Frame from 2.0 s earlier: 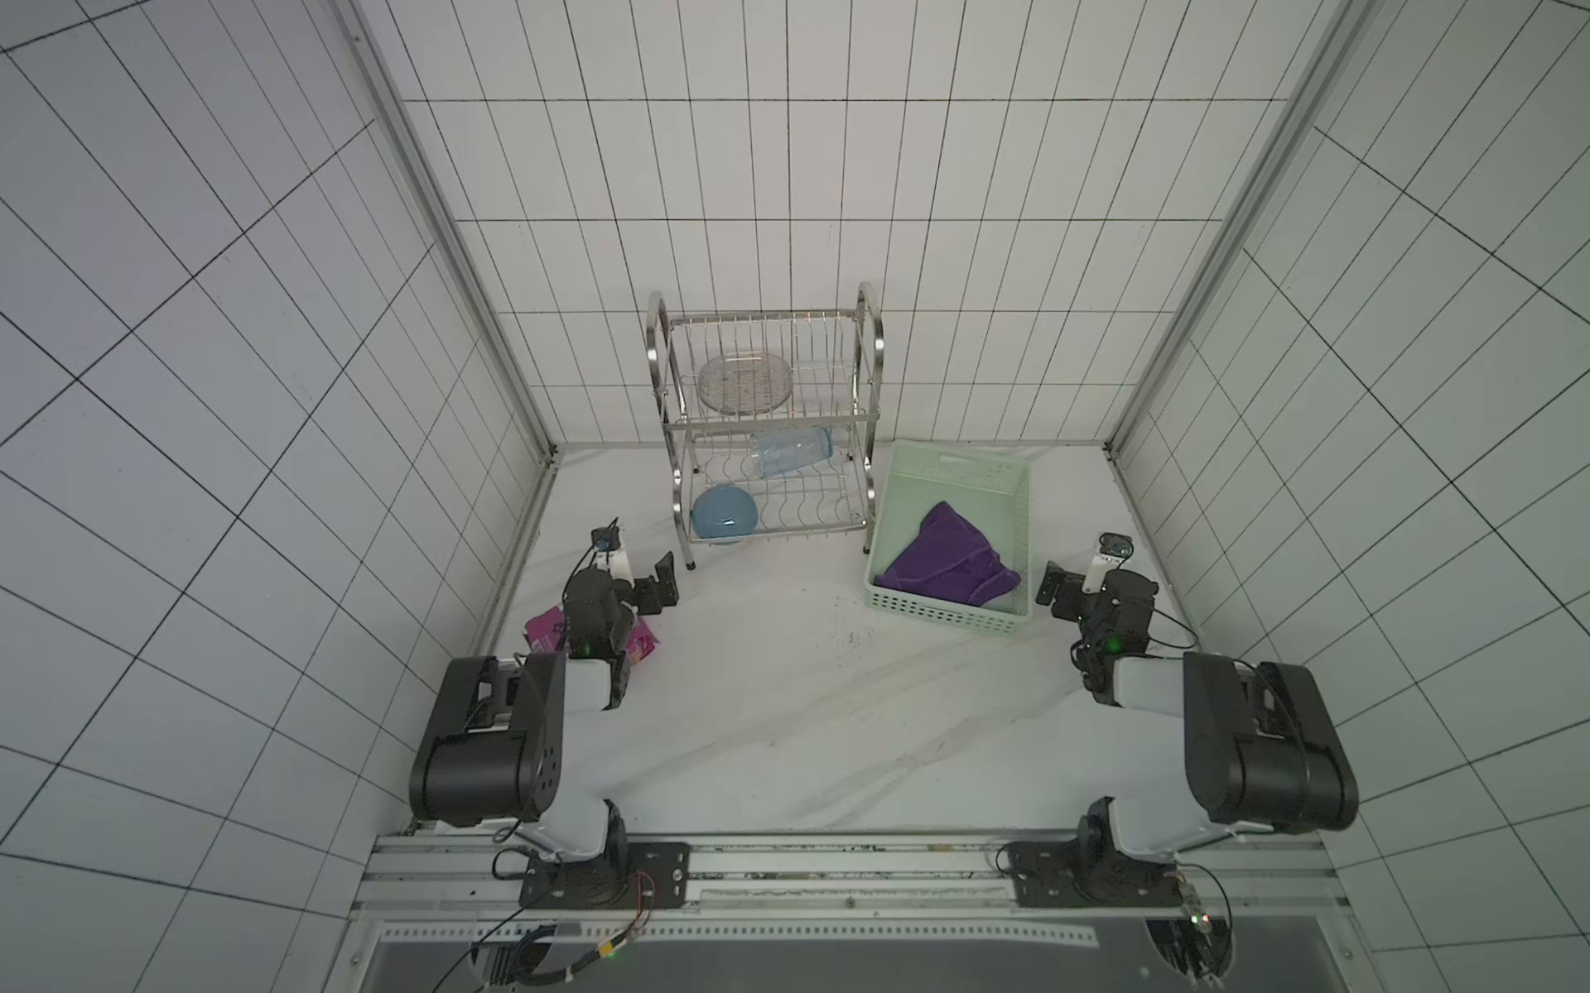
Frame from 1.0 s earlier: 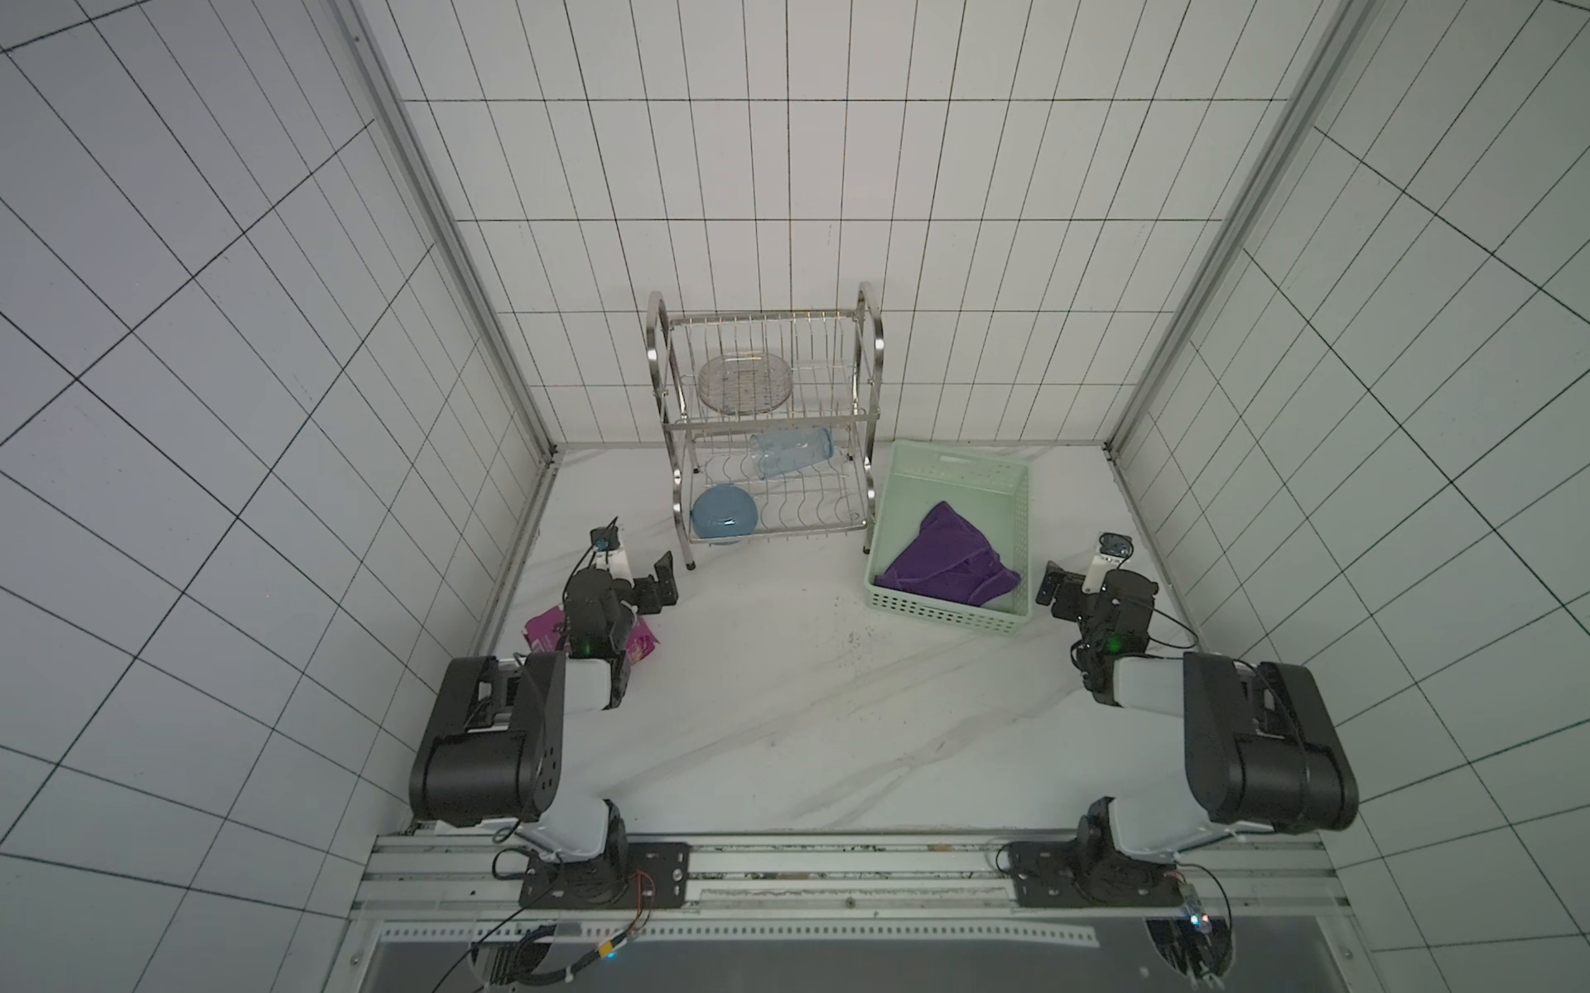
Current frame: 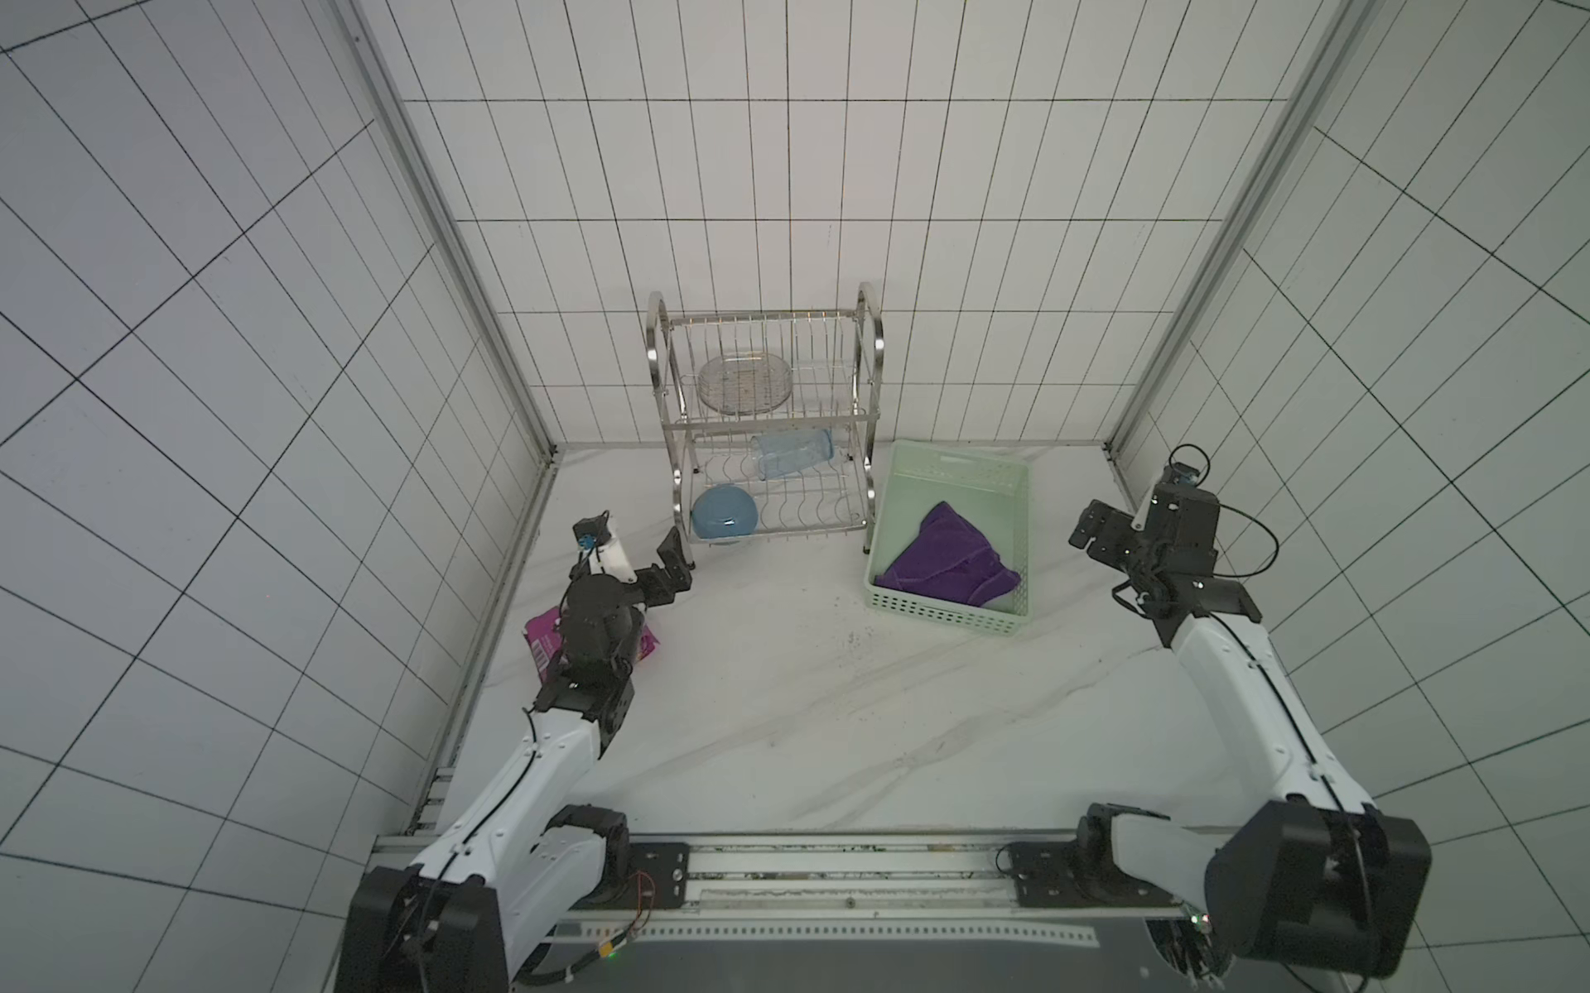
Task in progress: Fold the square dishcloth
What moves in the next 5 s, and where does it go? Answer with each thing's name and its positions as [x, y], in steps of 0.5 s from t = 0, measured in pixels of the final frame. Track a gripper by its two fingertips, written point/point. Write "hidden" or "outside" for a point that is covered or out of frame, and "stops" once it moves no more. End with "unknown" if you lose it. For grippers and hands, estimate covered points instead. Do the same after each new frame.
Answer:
purple dishcloth: [947, 561] [947, 561] [947, 561] [949, 561] [961, 564] [959, 561] [957, 554] [978, 495] [875, 541] [803, 608] [849, 652]
robot's left gripper: [611, 544]/[672, 531] [628, 546]/[686, 529] [636, 555]/[692, 536] [639, 550]/[695, 533] [640, 552]/[696, 536] [637, 552]/[693, 535] [635, 548]/[693, 531] [638, 535]/[696, 519] [628, 527]/[684, 504] [598, 528]/[653, 495] [646, 565]/[696, 535]
robot's right gripper: [1083, 513]/[1145, 540] [996, 546]/[1025, 556] [988, 574]/[1018, 586] [995, 562]/[1022, 572] [1002, 563]/[1028, 572] [1015, 559]/[1016, 559] [1017, 514]/[1018, 515] [1002, 408]/[1003, 408] [881, 411]/[882, 411] [839, 530]/[840, 530] [913, 583]/[915, 583]

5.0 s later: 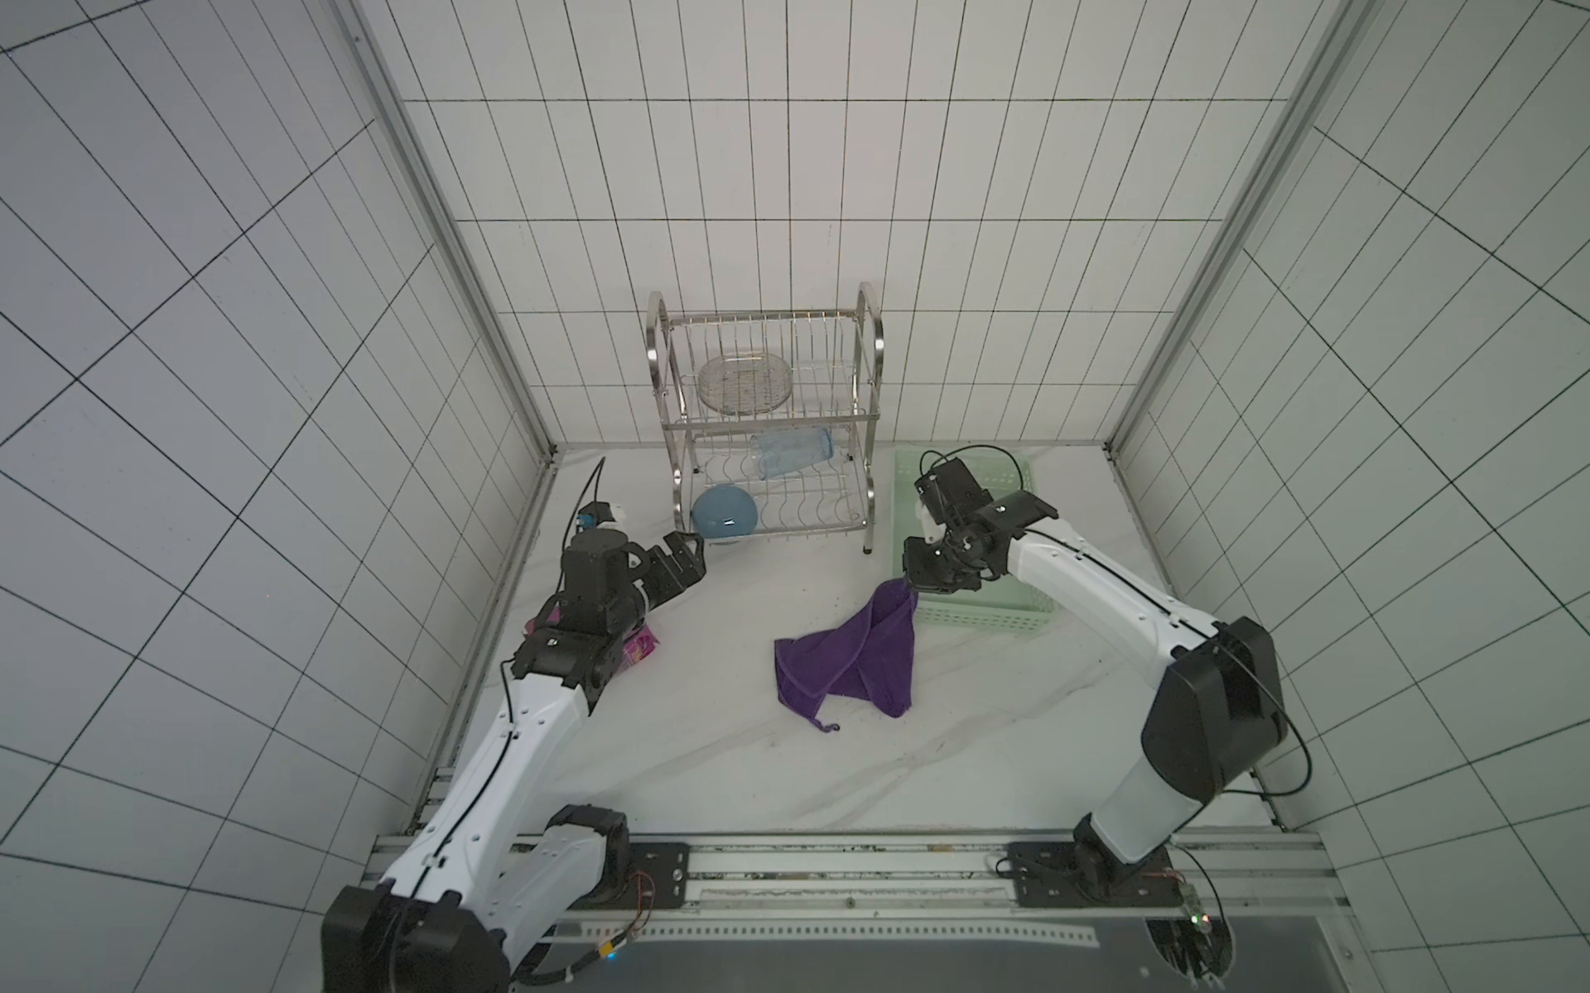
purple dishcloth: [852, 655] [856, 656] [858, 650] [872, 641] [874, 645] [874, 640] stops
light green plastic basket: [969, 534] [973, 535] [980, 535] [999, 524] stops
robot's left gripper: [651, 568]/[699, 539] [683, 618]/[726, 589] [742, 622]/[790, 621] [805, 652]/[852, 687] [814, 655]/[854, 686] [823, 687]/[860, 721] [838, 688]/[866, 713] [840, 694]/[850, 703] [842, 682]/[843, 683] [832, 666]/[833, 667] [802, 641]/[803, 642]
robot's right gripper: [911, 581]/[912, 581] [852, 557]/[853, 557] [908, 552]/[909, 553] [937, 557]/[938, 557] [914, 572]/[934, 574] [933, 638]/[962, 640] [927, 676]/[954, 680] [918, 685]/[943, 688] [914, 699]/[944, 700] [916, 710]/[939, 708] [943, 677]/[944, 677]

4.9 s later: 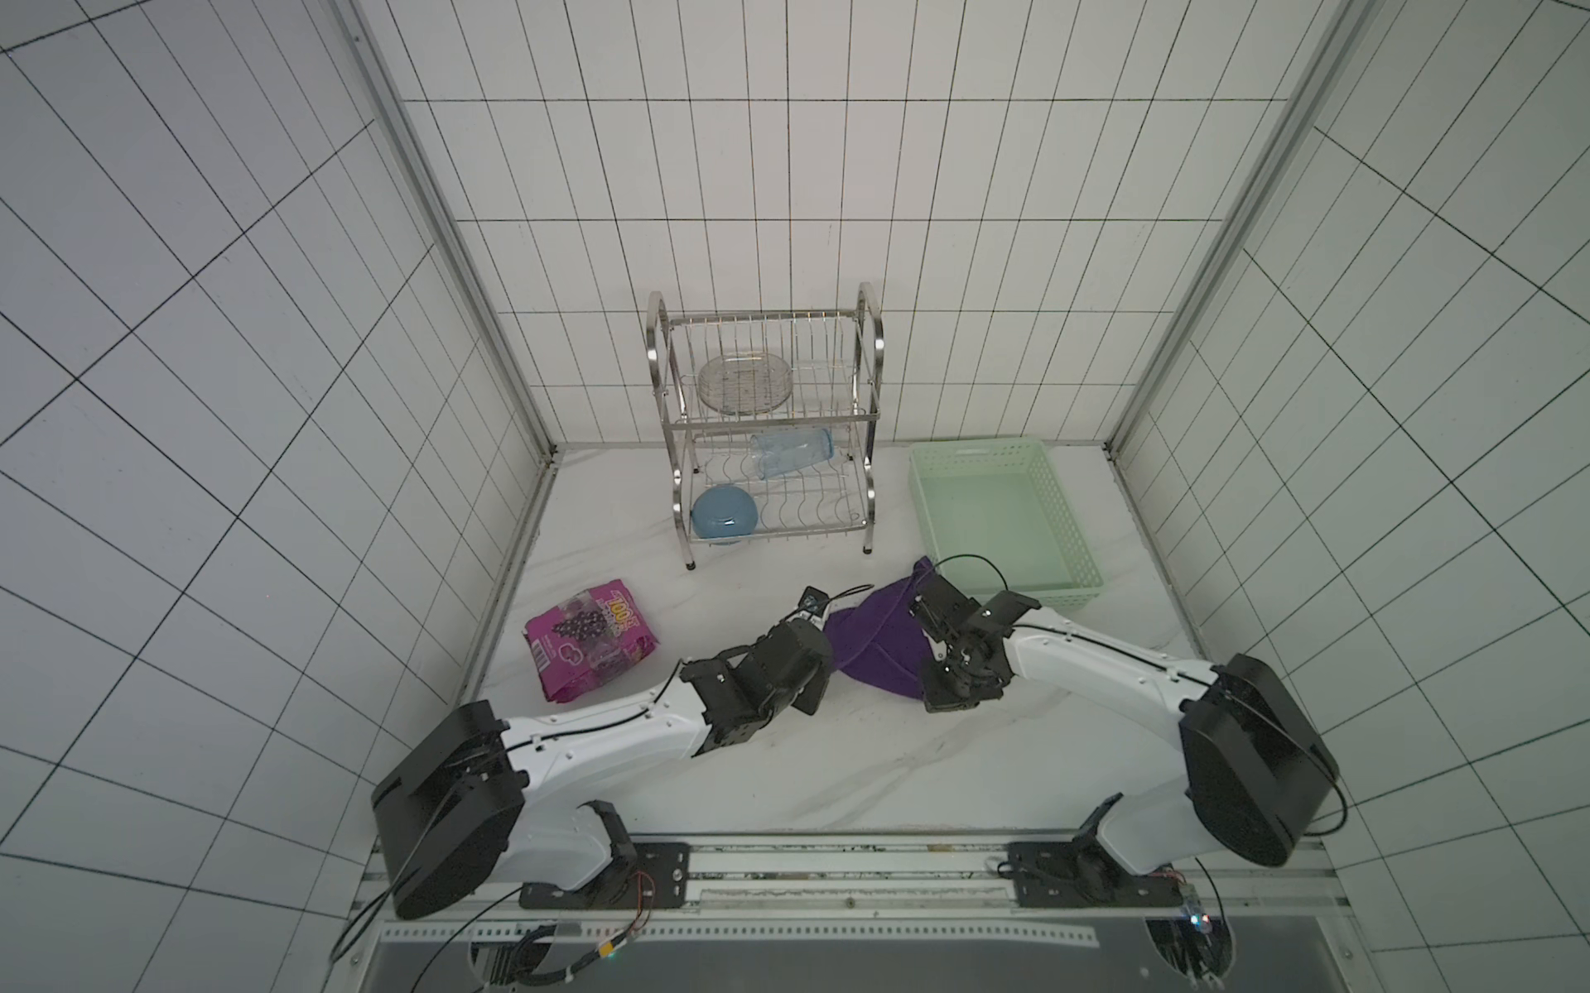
purple dishcloth: [882, 638] [884, 618] [852, 588] [820, 549] [861, 625] [871, 651] [874, 655] [874, 655] [871, 656] [852, 673] [852, 673]
robot's left gripper: [811, 654]/[812, 655] [760, 561]/[761, 561] [687, 514]/[689, 514] [660, 490]/[661, 490] [683, 644]/[684, 643] [714, 701]/[723, 696] [788, 729]/[823, 733] [809, 739]/[829, 741] [787, 740]/[788, 740] [752, 755]/[753, 755] [751, 759]/[753, 759]
robot's right gripper: [939, 701]/[940, 701] [994, 597]/[995, 596] [1002, 537]/[1003, 537] [942, 500]/[943, 499] [961, 666]/[962, 665] [965, 720]/[980, 718] [996, 724]/[1022, 728] [1003, 713]/[1033, 721] [990, 708]/[1019, 715] [968, 735]/[989, 740] [948, 753]/[967, 762]

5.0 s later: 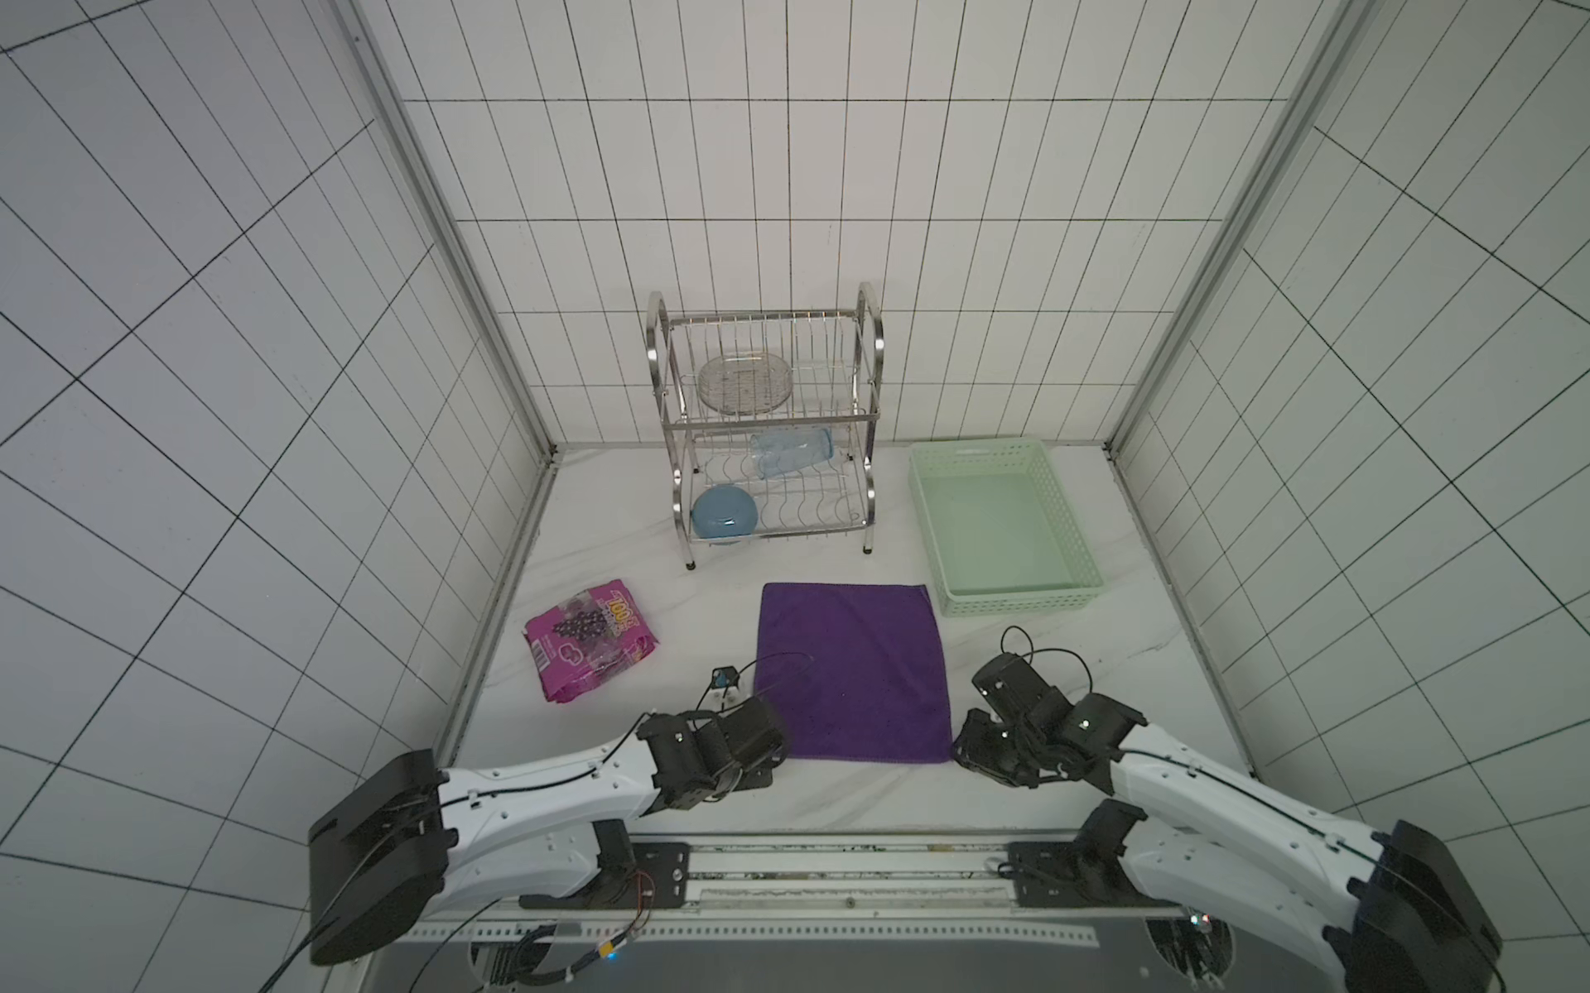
robot's left gripper: [751, 759]/[753, 758] [751, 759]/[753, 759] [751, 759]/[753, 759] [747, 753]/[748, 752] [747, 753]/[749, 753] [748, 728]/[750, 728] [739, 681]/[740, 681] [749, 653]/[750, 653] [753, 648]/[754, 648] [759, 626]/[760, 626] [761, 618]/[762, 618]
robot's right gripper: [949, 755]/[969, 763] [941, 753]/[956, 761] [948, 759]/[952, 762] [961, 752]/[961, 752] [968, 747]/[969, 747] [977, 737]/[978, 737] [969, 682]/[970, 682] [954, 656]/[954, 656] [943, 636]/[944, 636] [945, 622]/[946, 622] [948, 622]/[949, 622]

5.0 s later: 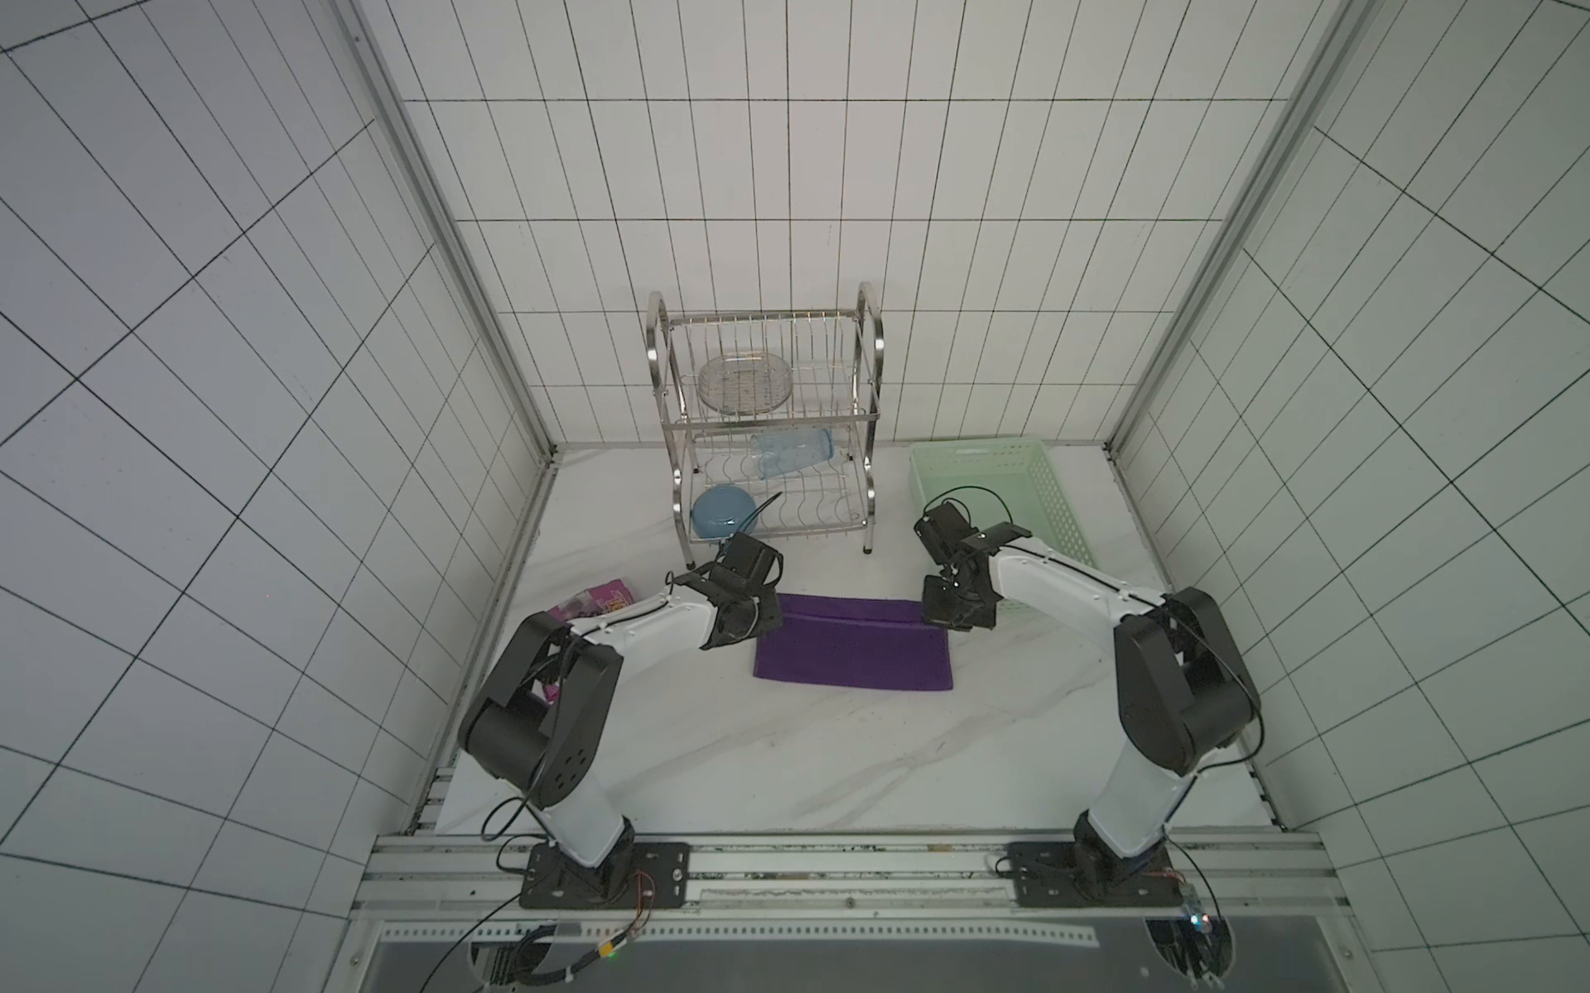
purple dishcloth: [852, 643] [852, 636] [850, 628] [841, 625] stops
robot's left gripper: [761, 618]/[762, 618] [763, 606]/[764, 606] [760, 597]/[761, 596] [748, 599]/[749, 599] [745, 596]/[746, 596] [753, 585]/[754, 585] [743, 576]/[764, 566] [741, 570]/[765, 559] [762, 618]/[779, 610] [766, 621]/[781, 613] [757, 636]/[772, 628]
robot's right gripper: [948, 622]/[949, 622] [949, 619]/[949, 619] [946, 607]/[947, 607] [931, 601]/[932, 601] [931, 588]/[932, 588] [933, 582]/[935, 582] [927, 579]/[942, 579] [916, 561]/[936, 561] [900, 594]/[916, 592] stops

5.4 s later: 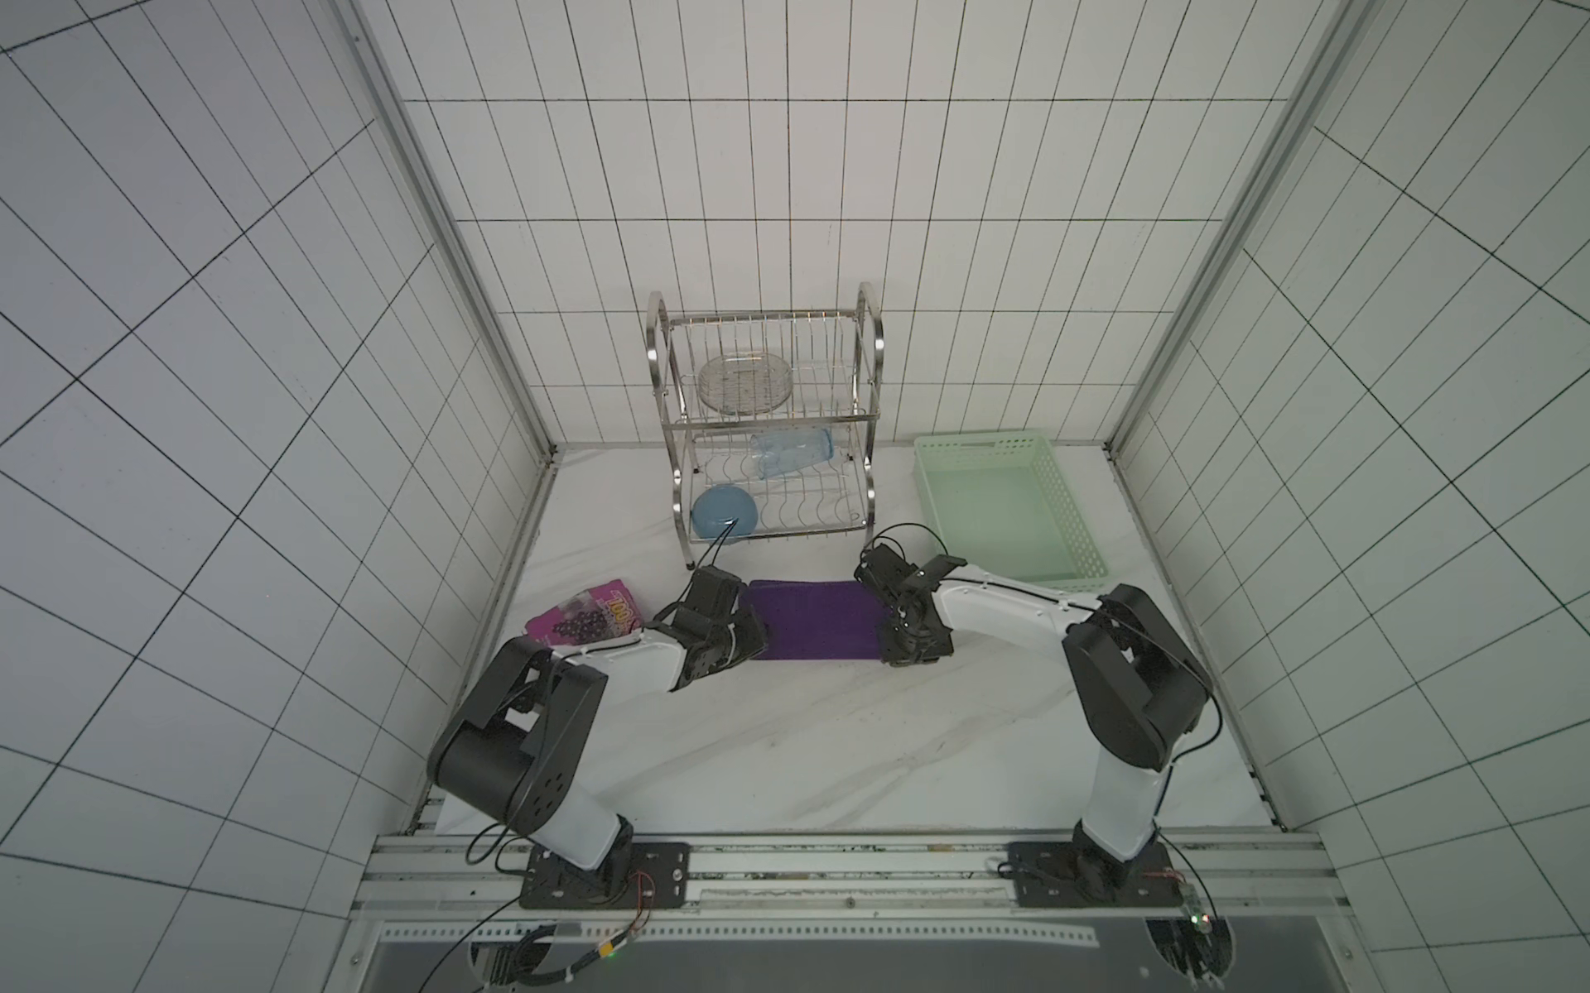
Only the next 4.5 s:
purple dishcloth: [830, 621] [827, 635] [823, 649] [822, 653] [822, 653] [827, 661] [834, 669] stops
robot's left gripper: [754, 641]/[770, 633] [751, 659]/[768, 651] [749, 691]/[772, 682] [754, 640]/[783, 629] [762, 657]/[788, 647] [766, 659]/[790, 650] [772, 662]/[797, 654] [789, 666]/[814, 659] stops
robot's right gripper: [902, 656]/[914, 655] [905, 674]/[918, 673] [928, 709]/[946, 711] [926, 637]/[952, 644] [908, 636]/[930, 642] [906, 659]/[912, 661] [936, 681]/[949, 686] [939, 698]/[961, 710] [937, 705]/[958, 722] [932, 691]/[944, 704]

